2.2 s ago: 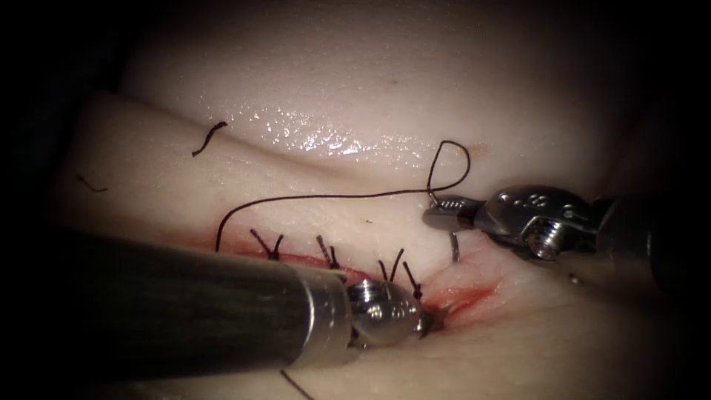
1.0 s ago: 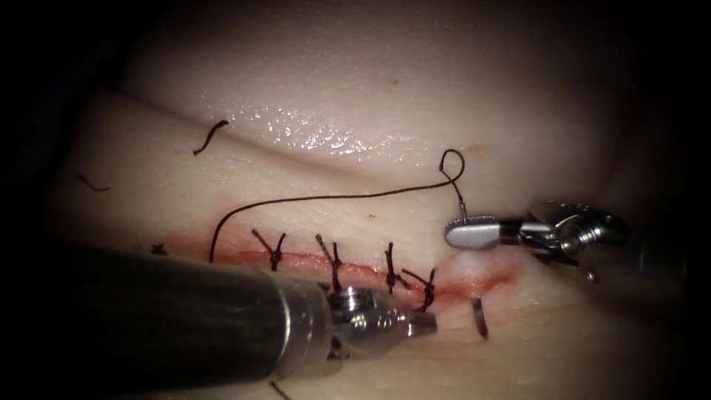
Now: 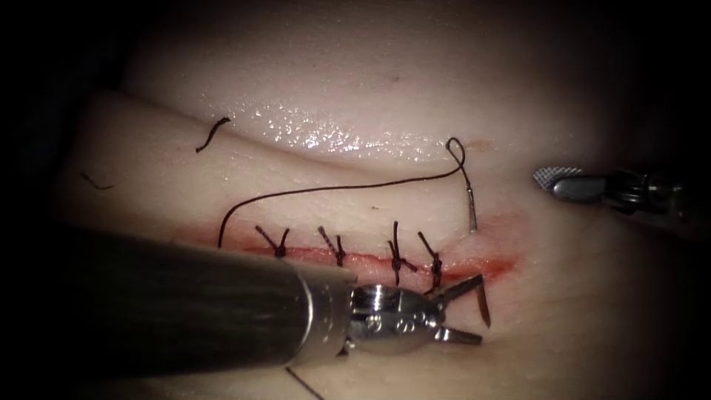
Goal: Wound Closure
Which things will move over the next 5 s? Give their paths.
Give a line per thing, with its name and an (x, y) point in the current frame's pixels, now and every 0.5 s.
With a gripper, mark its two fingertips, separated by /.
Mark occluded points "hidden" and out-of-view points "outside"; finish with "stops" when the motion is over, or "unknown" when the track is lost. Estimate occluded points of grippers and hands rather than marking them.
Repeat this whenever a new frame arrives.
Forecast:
curved suture needle: (479, 257) (483, 254) (487, 291) (497, 283) (507, 275) (518, 267) (513, 268) (509, 270) (513, 261) (506, 236) (513, 232)
black suture thread: (320, 206) (324, 200) (322, 206) (339, 207) (355, 209) (372, 211) (372, 211) (372, 211) (376, 211) (382, 209) (389, 208)
left gripper: (481, 279)/(481, 340) (503, 287)/(503, 303) (499, 309)/(501, 329) (515, 313)/(516, 335) (531, 316)/(531, 341) (548, 320)/(545, 348) (544, 310)/(541, 356) (541, 299)/(537, 364) (523, 285)/(521, 377) (504, 321)/(502, 336) (490, 297)/(488, 309)
right gripper: (533, 176)/(552, 190) (515, 184)/(531, 200) (520, 192)/(537, 208) (522, 209)/(541, 225) (524, 226)/(545, 243) (526, 243)/(549, 260) (509, 243)/(524, 256) (493, 242)/(498, 252) (491, 218)/(491, 228) (495, 172)/(495, 189) (520, 159)/(521, 180)

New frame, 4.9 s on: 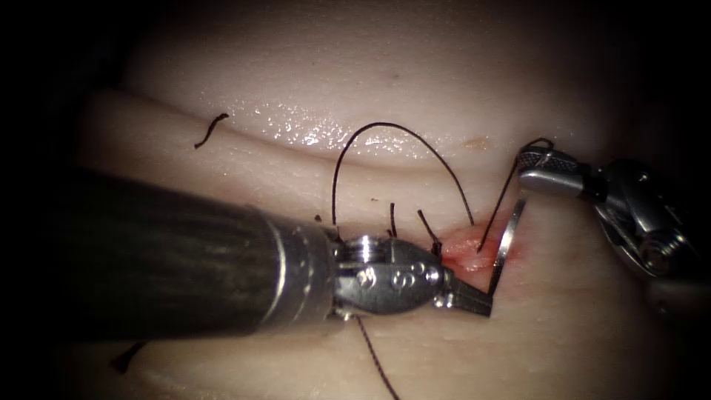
curved suture needle: (511, 230) (519, 238) (528, 245) (533, 249) (524, 238) (512, 227) (500, 208) (488, 206) (483, 214) (479, 223) (479, 233)
left gripper: (492, 300)/(490, 312) (484, 283)/(482, 295) (475, 266)/(474, 278) (469, 254)/(468, 266) (471, 262)/(469, 272) (469, 261)/(465, 271) (473, 252)/(469, 262) (462, 253)/(458, 267) (460, 253)/(457, 273) (458, 252)/(455, 277) (456, 244)/(455, 274)
right gripper: (519, 158)/(520, 178) (522, 166)/(523, 187) (526, 174)/(526, 196) (527, 177)/(527, 201) (516, 163)/(518, 187) (505, 153)/(505, 177) (502, 134)/(498, 156) (495, 134)/(490, 156) (487, 150)/(482, 172) (481, 167)/(475, 188) (479, 185)/(474, 205)

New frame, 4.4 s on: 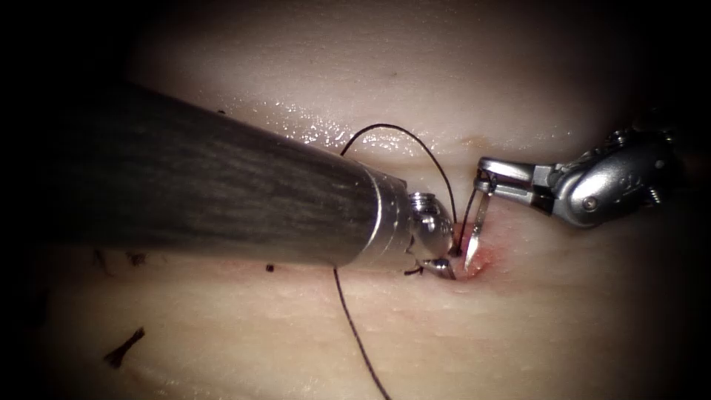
curved suture needle: (479, 221) (479, 231) (480, 241) (480, 236) (479, 232) (479, 227) (482, 224) (483, 227) (480, 224) stops
black suture thread: (382, 211) (386, 212) (390, 213) (386, 217) (383, 221) (380, 225) (378, 226) stops
left gripper: (459, 253)/(455, 278) (457, 246)/(455, 275) (454, 238)/(455, 272) (459, 260)/(459, 287) (463, 281)/(463, 301) (466, 301)/(466, 314) (463, 308)/(462, 319) (462, 310)/(462, 321) stops
right gripper: (481, 163)/(475, 184) (479, 181)/(474, 202) (478, 199)/(473, 219) (478, 191)/(474, 210) (478, 182)/(474, 201) (478, 172)/(475, 191) (480, 160)/(478, 179) (475, 162)/(473, 180) (471, 150)/(469, 168) (468, 156)/(466, 173) (465, 162)/(463, 179)

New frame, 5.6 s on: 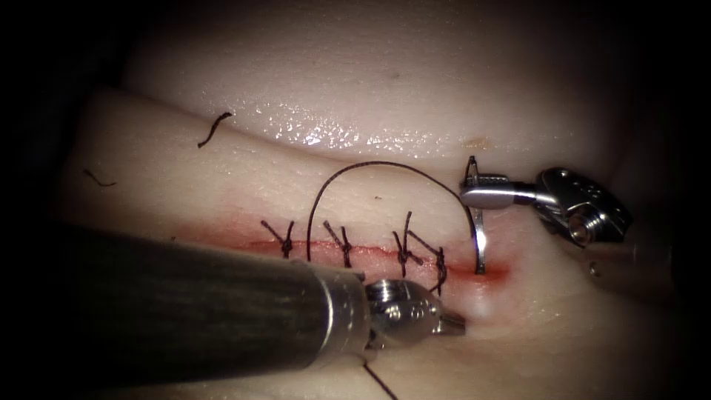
curved suture needle: (479, 241) (482, 263) (488, 274) (486, 263) (485, 251) (487, 250) (513, 282) (501, 314) (478, 331) (464, 337) (451, 342)
black suture thread: (377, 237) (374, 234) (367, 232) (371, 229) (376, 227) (379, 229) (381, 231) (384, 227) (386, 228) (389, 228) (397, 227)
left gripper: (465, 320)/(464, 332) (461, 312)/(460, 323) (455, 302)/(455, 316) (474, 290)/(475, 305) (493, 277)/(494, 295) (510, 271)/(512, 291) (536, 302)/(540, 322) (528, 339)/(529, 364) (502, 366)/(501, 387) (483, 387)/(483, 395) (468, 399)/(468, 399)
right gripper: (463, 182)/(462, 198) (462, 223)/(461, 234) (452, 223)/(455, 232) (477, 208)/(483, 220) (502, 193)/(510, 207) (522, 184)/(532, 200) (525, 196)/(535, 211) (526, 209)/(536, 241) (511, 224)/(516, 265) (487, 239)/(485, 276) (468, 258)/(464, 281)

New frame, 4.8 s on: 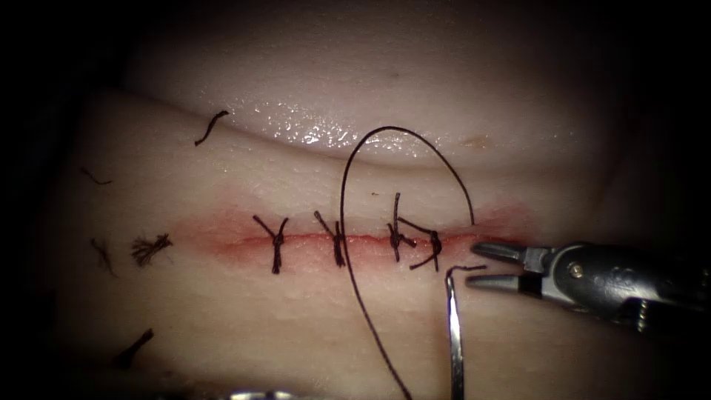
curved suture needle: (457, 341) (437, 334) (392, 297) (350, 289) (310, 280) (270, 270) (271, 271) (275, 272) hidden hidden hidden
black suture thread: (391, 228) (410, 239) (445, 294) (453, 319) (437, 323) (420, 326) (427, 315) (435, 269) (422, 222) (396, 197) (377, 175)
left gripper: (472, 399)/(472, 399) (457, 393)/(458, 399) (419, 365)/(423, 394) (376, 360)/(382, 392) (335, 354)/(342, 388) (293, 349)/(302, 384) (295, 350)/(303, 385) (298, 353)/(308, 387) (232, 308)/(240, 340) (120, 231)/(124, 262) (52, 184)/(54, 214)
right gripper: (472, 248)/(467, 282) (464, 285)/(462, 296) (456, 352)/(453, 364) (417, 354)/(414, 366) (449, 301)/(441, 340) (480, 248)/(468, 314) (486, 297)/(484, 307) outside outside outside (539, 268)/(524, 347)

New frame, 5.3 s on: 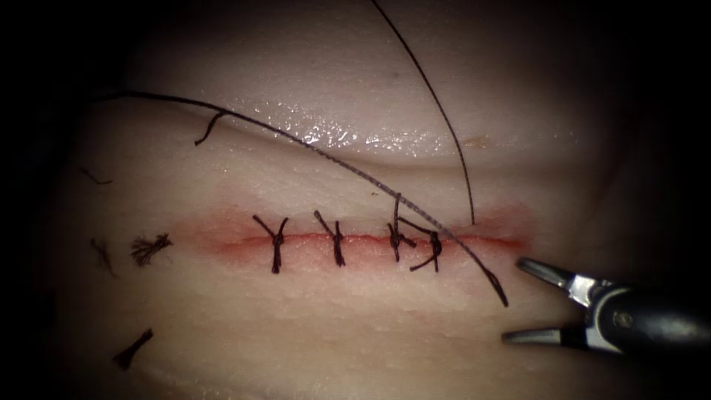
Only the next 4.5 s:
curved suture needle: hidden hidden hidden (91, 153) (161, 183) (190, 211) (211, 232) (230, 256) (239, 267) (239, 267)
black suture thread: (372, 167) (369, 173) (387, 152) (406, 186) (402, 239) (389, 264) (395, 272) (406, 281) (412, 289) (412, 290)
left gripper: outside outside outside (103, 195)/(114, 221) (178, 249)/(192, 277) (207, 279)/(219, 307) (228, 304)/(239, 332) (249, 330)/(259, 358) (260, 342)/(269, 372) (259, 343)/(268, 373)
right gripper: (518, 262)/(502, 337) (483, 244)/(470, 310) (495, 286)/(493, 298) (481, 340)/(479, 353) outside (481, 390)/(478, 399) (585, 195)/(568, 257) (518, 130)/(493, 161) (478, 139)/(452, 162) (448, 154)/(446, 163)

